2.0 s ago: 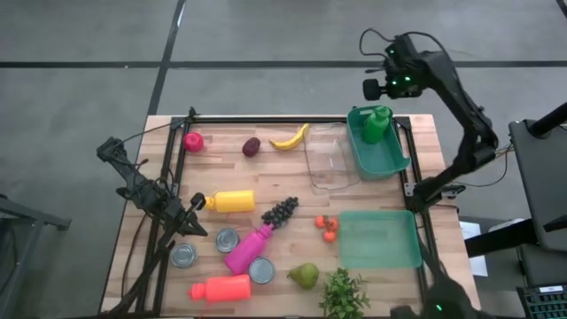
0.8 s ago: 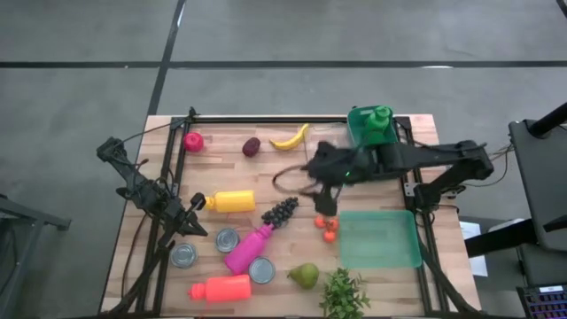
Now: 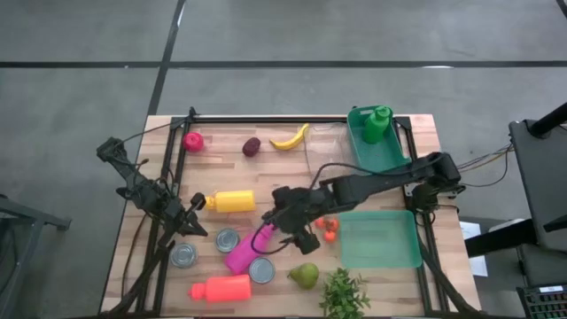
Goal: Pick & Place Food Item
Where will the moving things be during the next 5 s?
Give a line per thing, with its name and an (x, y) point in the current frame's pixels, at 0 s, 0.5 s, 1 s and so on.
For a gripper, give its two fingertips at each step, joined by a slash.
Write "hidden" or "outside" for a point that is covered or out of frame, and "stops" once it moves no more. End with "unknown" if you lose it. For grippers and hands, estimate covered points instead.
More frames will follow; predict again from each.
robot's right gripper: (279, 241)/(269, 220) (268, 247)/(258, 229) (268, 244)/(258, 226) stops

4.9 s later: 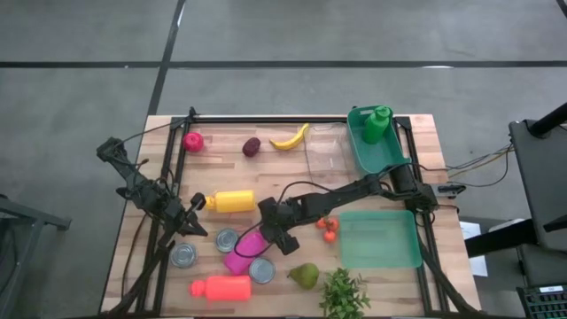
pink bottle: (246, 249) (246, 248) (248, 245) (251, 240) (263, 230) (276, 222) (280, 221) (283, 219) (287, 217) (287, 219) (281, 227)
robot's right gripper: (268, 241)/(260, 226) (267, 239)/(261, 227) (269, 236)/(263, 224) (274, 231)/(270, 218) (288, 225)/(286, 211) (304, 221)/(304, 207) (306, 227)/(308, 213) (309, 229)/(313, 214) (318, 235)/(322, 221) (315, 221)/(318, 207) (304, 228)/(307, 213)

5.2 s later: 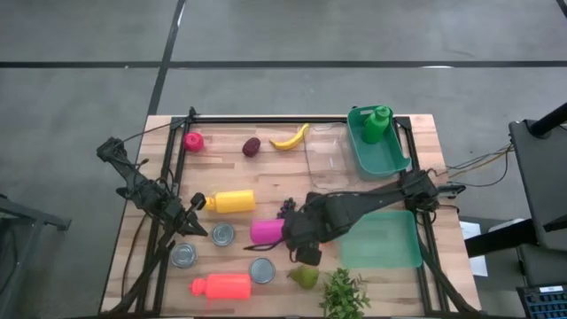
pink bottle: (278, 230) (271, 254) (260, 245) (263, 237) (280, 233) (285, 234) (296, 234) (305, 235) (304, 232) (300, 223) (297, 214)
robot's right gripper: (302, 239)/(305, 224) (297, 258)/(298, 242) (287, 249)/(287, 232) (288, 239)/(288, 222) (307, 241)/(311, 225) (309, 242)/(312, 226) (317, 244)/(319, 228) (326, 241)/(328, 227) (324, 238)/(326, 223) (321, 227)/(319, 213) (318, 208)/(309, 200)

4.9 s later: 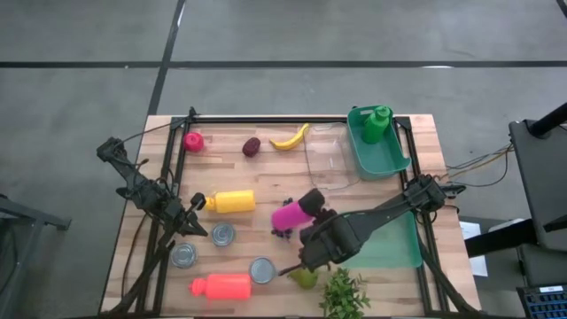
pink bottle: (295, 214) (302, 215) (309, 213) (313, 213) (313, 211) (313, 208) (313, 210) (314, 213) stops
robot's right gripper: (318, 210)/(310, 200) (319, 207)/(307, 202) (323, 203)/(310, 202) (323, 202)/(310, 203) (325, 205)/(311, 205) (324, 194)/(310, 193) (324, 199)/(310, 198) (325, 203)/(311, 201) (328, 200)/(314, 198) stops

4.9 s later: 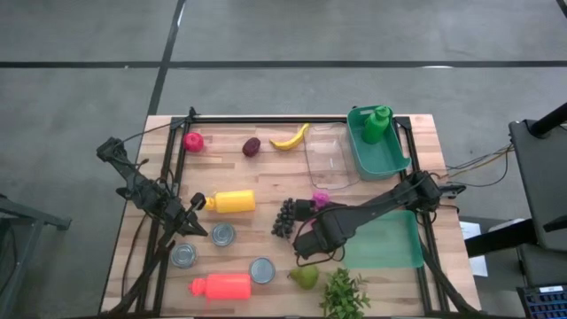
robot's right gripper: (329, 203)/(313, 200) (330, 202)/(312, 199) (330, 206)/(311, 202) (320, 228)/(308, 212) (308, 226)/(314, 203) (311, 222)/(320, 202) (315, 206)/(326, 188) (318, 203)/(330, 186) (317, 204)/(327, 188) stops

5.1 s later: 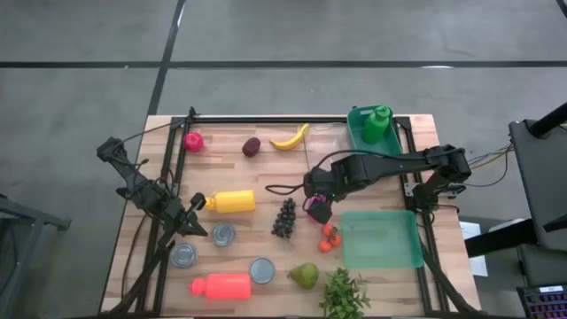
pink bottle: (318, 210) (318, 210) (318, 210) (318, 210) (318, 208) (321, 203) (329, 187) (338, 153) (357, 114) (369, 110) (368, 114)
robot's right gripper: (317, 205)/(326, 189) (317, 206)/(327, 190) (317, 206)/(326, 193) (319, 206)/(325, 195) (319, 206)/(326, 196) (320, 203)/(327, 193) (328, 187)/(336, 176) (344, 150)/(354, 143) (363, 111)/(376, 109) (369, 101)/(382, 101) (367, 105)/(379, 104)

